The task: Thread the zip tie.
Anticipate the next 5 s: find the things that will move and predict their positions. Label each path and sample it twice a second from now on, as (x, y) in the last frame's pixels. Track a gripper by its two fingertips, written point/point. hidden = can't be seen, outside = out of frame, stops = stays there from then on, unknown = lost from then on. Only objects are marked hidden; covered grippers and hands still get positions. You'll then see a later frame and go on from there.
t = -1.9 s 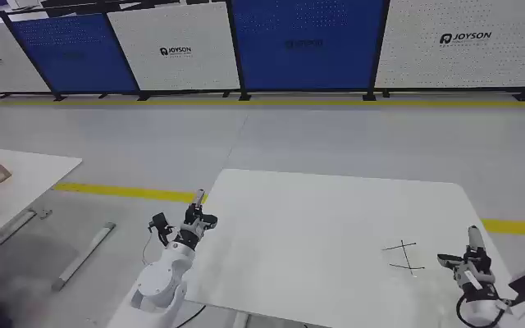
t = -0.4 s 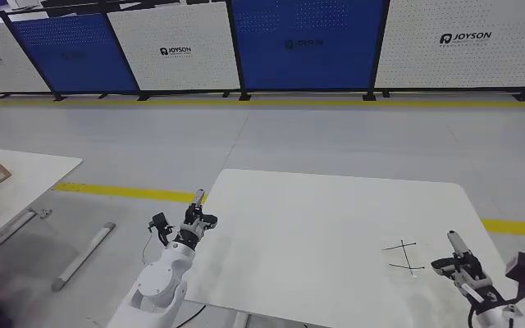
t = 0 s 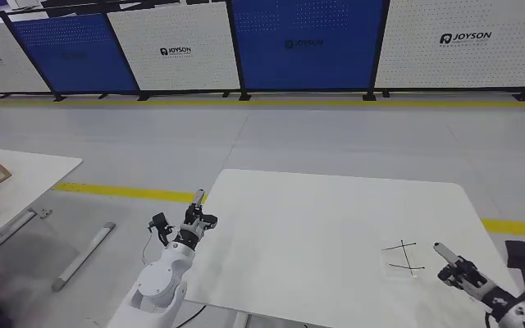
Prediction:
robot's right gripper: (436, 244)/(442, 268) (432, 251)/(442, 272) (431, 249)/(443, 269) (424, 264)/(447, 282) (420, 280)/(451, 291) (427, 277)/(458, 287) (422, 274)/(454, 289) (426, 255)/(464, 282) (418, 263)/(463, 276) (409, 255)/(454, 266) (405, 256)/(450, 269)

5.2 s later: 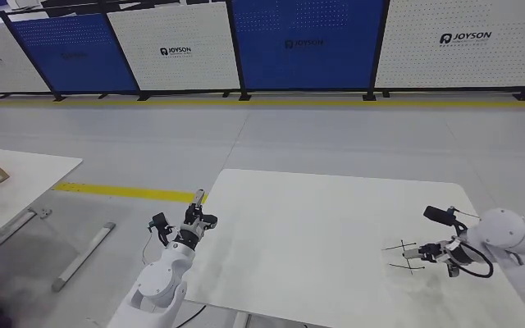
robot's right gripper: (403, 254)/(448, 269) (404, 256)/(449, 272) (414, 264)/(436, 272) (416, 263)/(431, 269) (413, 263)/(428, 269) (419, 265)/(422, 266) (422, 264)/(423, 265) (422, 266)/(423, 266) (422, 266)/(424, 266) (426, 266)/(426, 266) (426, 262)/(427, 262)

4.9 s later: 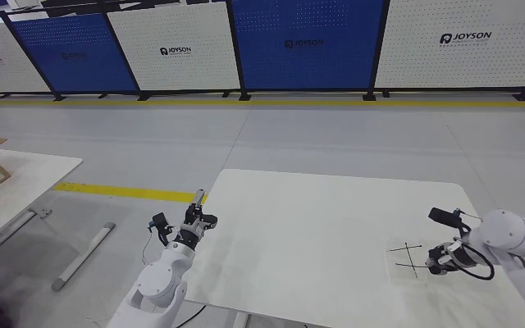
black zip tie: (413, 266) (416, 258) (405, 259) (390, 264) (372, 275) (364, 274) (359, 270) (356, 267) (347, 241) (342, 220) (337, 226)
robot's right gripper: (426, 265)/(427, 265) (431, 259)/(431, 260) (427, 252)/(427, 252) (413, 259)/(413, 259) (392, 270)/(393, 269) (380, 275)/(380, 274) (373, 263)/(374, 263) (372, 264)/(372, 264) (360, 229)/(360, 229) (357, 219)/(357, 219) (351, 224)/(351, 224)

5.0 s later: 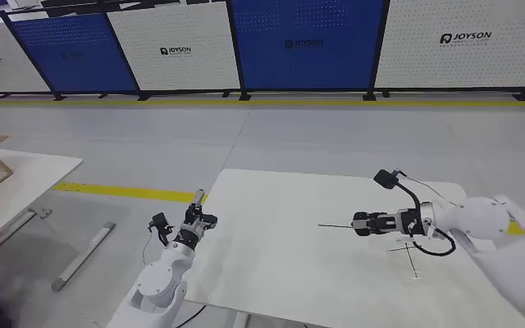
black zip tie: (337, 226) (333, 231) (336, 221) (338, 214) (339, 206) (334, 207) (335, 206) (334, 202) (331, 199) (330, 199) (325, 197)
robot's right gripper: (351, 224)/(351, 224) (347, 228)/(347, 228) (348, 220)/(348, 220) (352, 211)/(352, 211) (353, 205)/(353, 204) (346, 203)/(346, 203) (345, 205)/(346, 204) (347, 200)/(347, 200) (342, 199)/(342, 198) (341, 192)/(342, 192) (337, 189)/(337, 189)

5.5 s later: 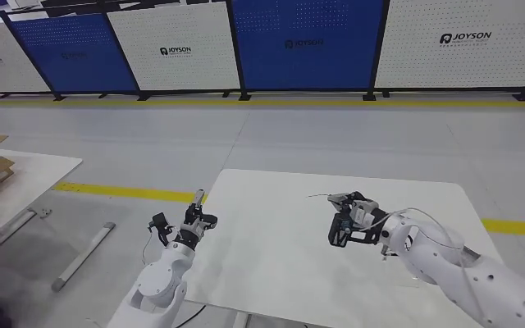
black zip tie: (321, 194) (315, 207) (311, 215) (308, 220) (308, 220) (308, 220) (308, 220) (303, 220) (295, 222) stops
robot's left gripper: (211, 214)/(201, 187) (211, 214)/(201, 187) (211, 214)/(201, 187) (211, 214)/(201, 187) (225, 222)/(217, 191) (231, 241)/(227, 205) (244, 231)/(234, 194) (251, 232)/(240, 193) (251, 232)/(240, 193) (264, 250)/(250, 208) (271, 247)/(259, 205)
robot's right gripper: (329, 194)/(329, 194) (325, 208)/(325, 207) (323, 211)/(323, 210) (320, 216)/(320, 216) (320, 216)/(320, 216) (320, 216)/(320, 216) (320, 216)/(320, 216) (318, 217)/(318, 216) (305, 219)/(305, 218) stops

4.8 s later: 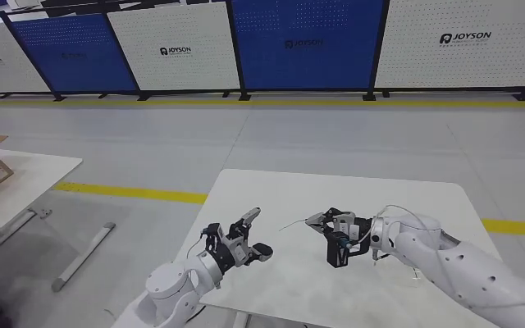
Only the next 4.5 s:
robot's left gripper: (269, 246)/(257, 204) (272, 246)/(261, 205) (279, 246)/(267, 203) (285, 244)/(271, 199) (290, 237)/(271, 194) (291, 232)/(270, 190) (285, 218)/(280, 207) (285, 216)/(285, 216) (284, 214)/(284, 214) (274, 214)/(274, 213)
robot's right gripper: (305, 219)/(305, 218) (299, 218)/(299, 217) (297, 219)/(297, 218) (297, 219)/(297, 218) (297, 219)/(297, 218) (297, 219)/(297, 218) (297, 219)/(297, 218) (297, 219)/(297, 218) (298, 226)/(298, 212) (319, 247)/(332, 196)

